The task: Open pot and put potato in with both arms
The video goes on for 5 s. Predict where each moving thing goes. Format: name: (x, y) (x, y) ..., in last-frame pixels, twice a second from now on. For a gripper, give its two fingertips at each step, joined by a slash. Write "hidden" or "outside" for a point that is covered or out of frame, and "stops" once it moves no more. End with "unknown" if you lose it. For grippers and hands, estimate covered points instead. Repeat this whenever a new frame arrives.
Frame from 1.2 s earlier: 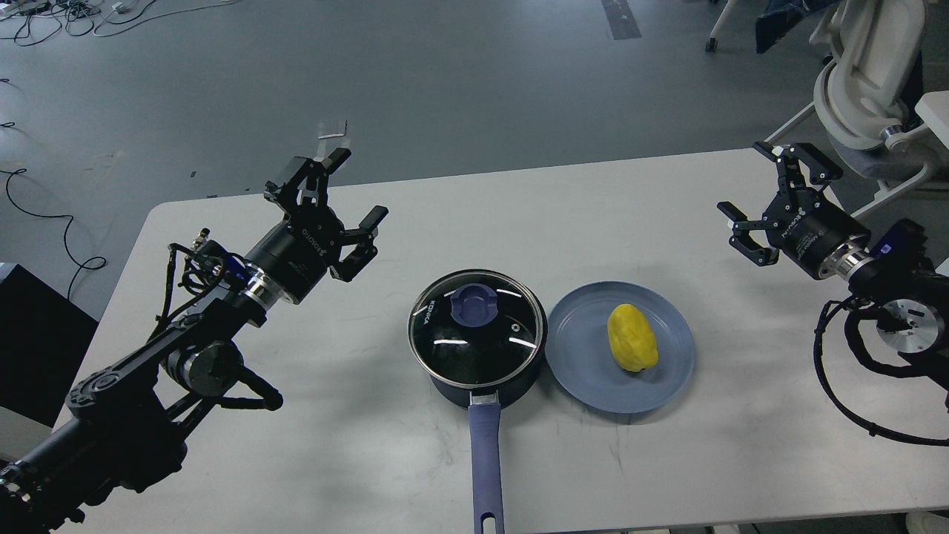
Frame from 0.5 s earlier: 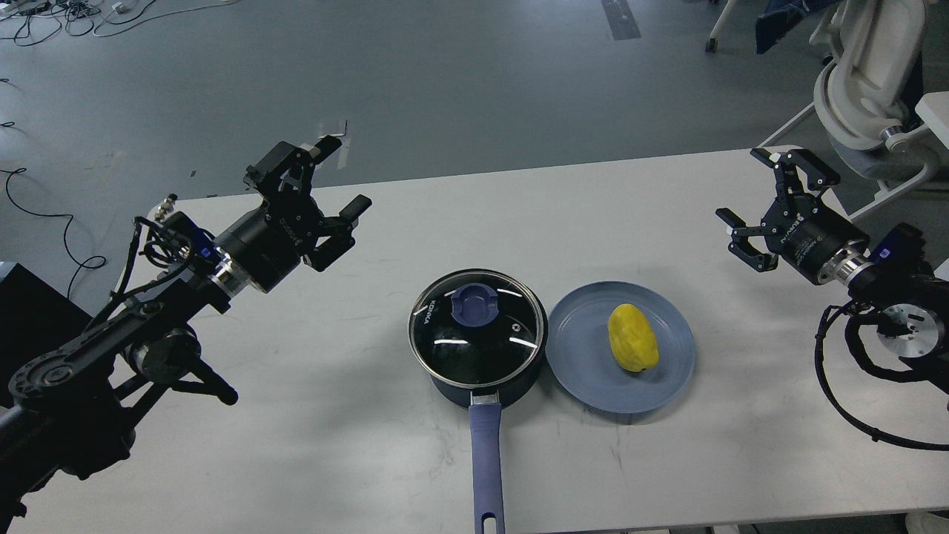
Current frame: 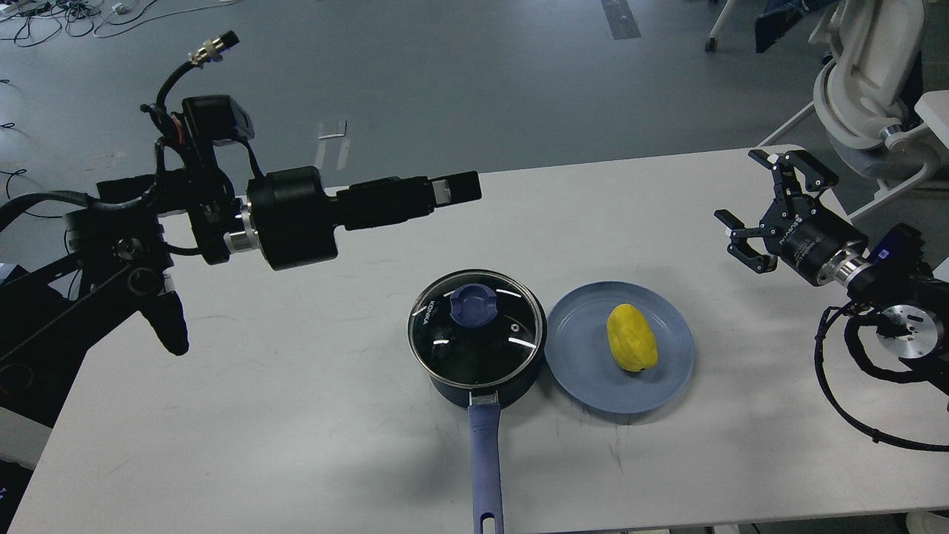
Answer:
glass lid with blue knob: (476, 328) (476, 328) (476, 328) (476, 328) (477, 322) (441, 303) (312, 285) (267, 353) (262, 376) (266, 383) (265, 384)
robot's left gripper: (479, 173)/(459, 180) (531, 305)/(500, 255) (515, 315)/(485, 269) (504, 325)/(475, 281) (500, 324)/(480, 295) (499, 296)/(482, 267) (329, 280)/(307, 257) (287, 345)/(262, 327) (281, 367)/(249, 346) (288, 347)/(246, 325) (253, 103)/(265, 157)

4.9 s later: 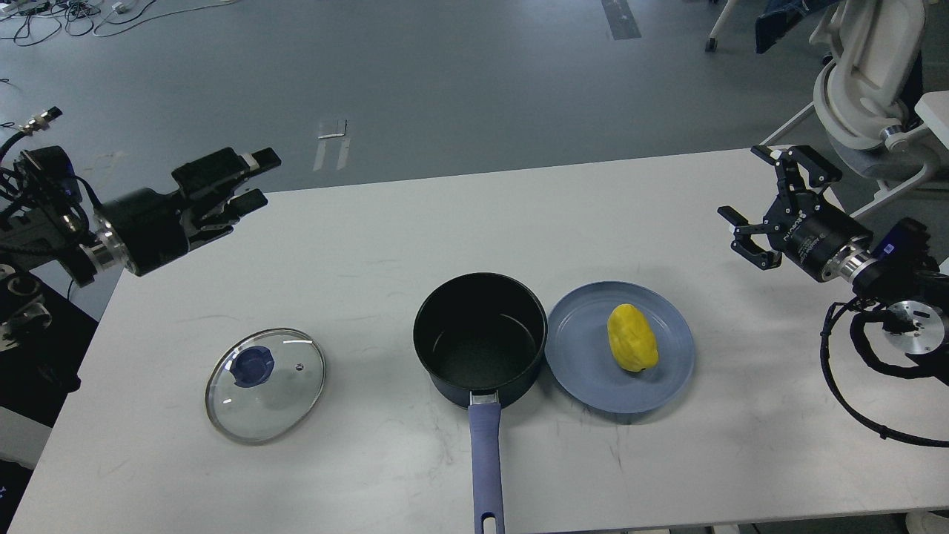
yellow potato: (633, 338) (633, 338) (633, 338) (633, 338) (633, 338) (625, 332) (567, 286) (506, 291) (481, 322) (466, 325) (495, 354)
robot's left gripper: (271, 144)/(263, 184) (250, 49)/(288, 115) (265, 50)/(302, 116) (271, 51)/(308, 117) stops
robot's right gripper: (760, 147)/(726, 202) (704, 126)/(721, 168) (600, 263)/(638, 238) (604, 332)/(639, 301) (613, 345)/(648, 316) (624, 346)/(632, 339) (568, 265)/(578, 257) (483, 306)/(495, 299) (470, 328)/(501, 312) (477, 312)/(517, 293) (536, 120)/(572, 146)

